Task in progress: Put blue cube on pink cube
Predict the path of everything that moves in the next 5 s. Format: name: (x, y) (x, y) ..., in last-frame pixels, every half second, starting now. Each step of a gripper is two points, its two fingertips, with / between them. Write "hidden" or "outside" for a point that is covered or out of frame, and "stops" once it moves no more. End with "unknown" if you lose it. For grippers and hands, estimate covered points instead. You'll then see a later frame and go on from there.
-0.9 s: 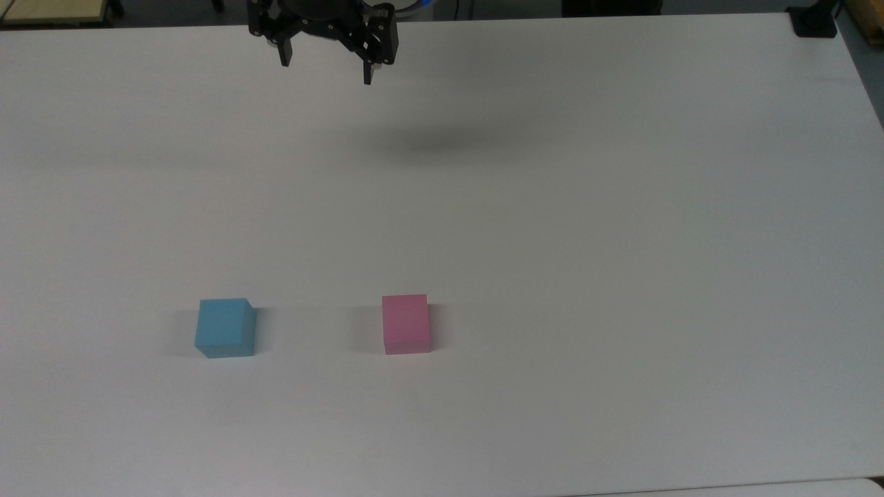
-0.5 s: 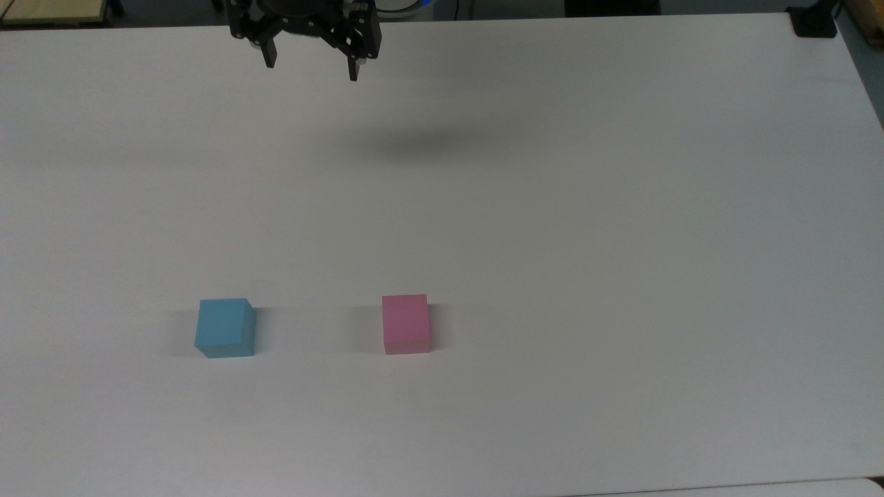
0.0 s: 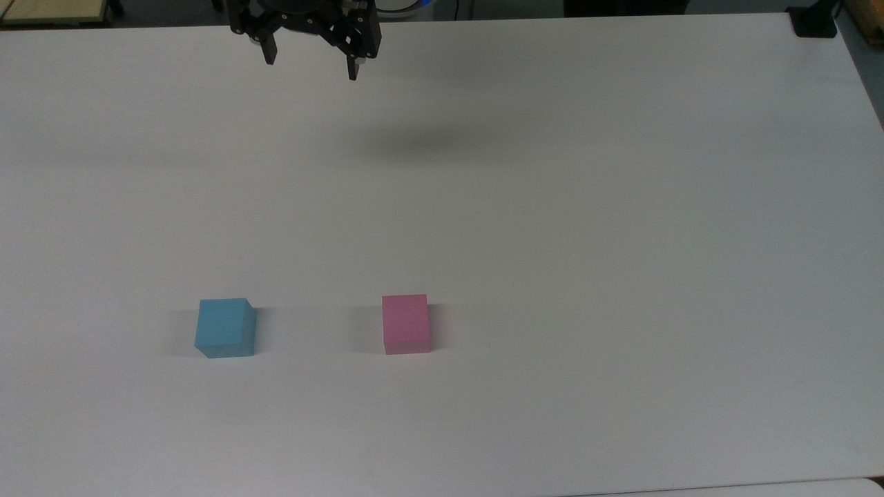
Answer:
blue cube: (225, 327) (225, 327) (225, 327) (225, 327) (225, 327) (225, 327) (225, 327) (225, 327) (225, 327) (233, 325) (253, 312)
gripper: (275, 60)/(350, 73) (276, 62)/(351, 75) (274, 71)/(349, 84) (273, 145)/(348, 156) (256, 221)/(330, 233) (243, 290)/(313, 300) (205, 312)/(275, 321) (197, 318)/(265, 325) (198, 323)/(262, 329) (208, 331)/(249, 334) (199, 310)/(244, 315)

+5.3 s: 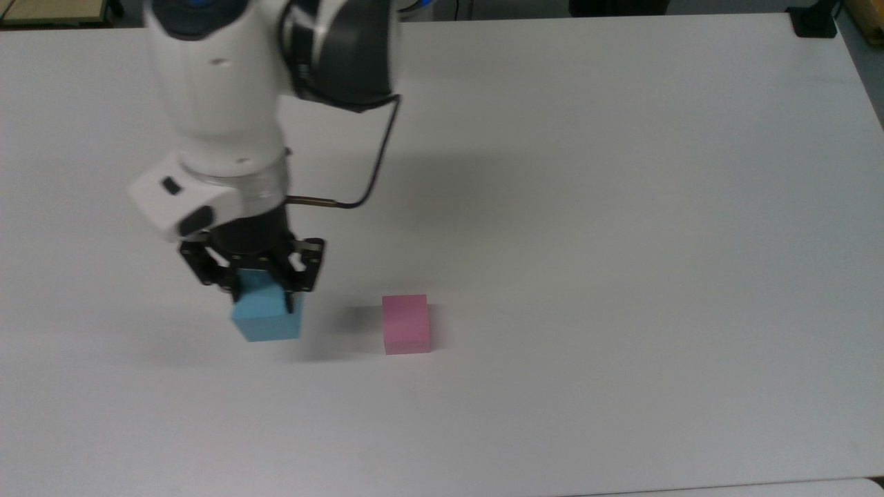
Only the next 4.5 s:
blue cube: (267, 304) (389, 301) (394, 300) (391, 304) stops
gripper: (241, 302)/(286, 306) (374, 300)/(418, 301) (369, 298)/(411, 301) (373, 306)/(413, 308) (373, 314)/(418, 317) (356, 306)/(426, 314) (323, 205)/(403, 216) (309, 53)/(391, 62) (312, 46)/(391, 55) (318, 58)/(395, 65)

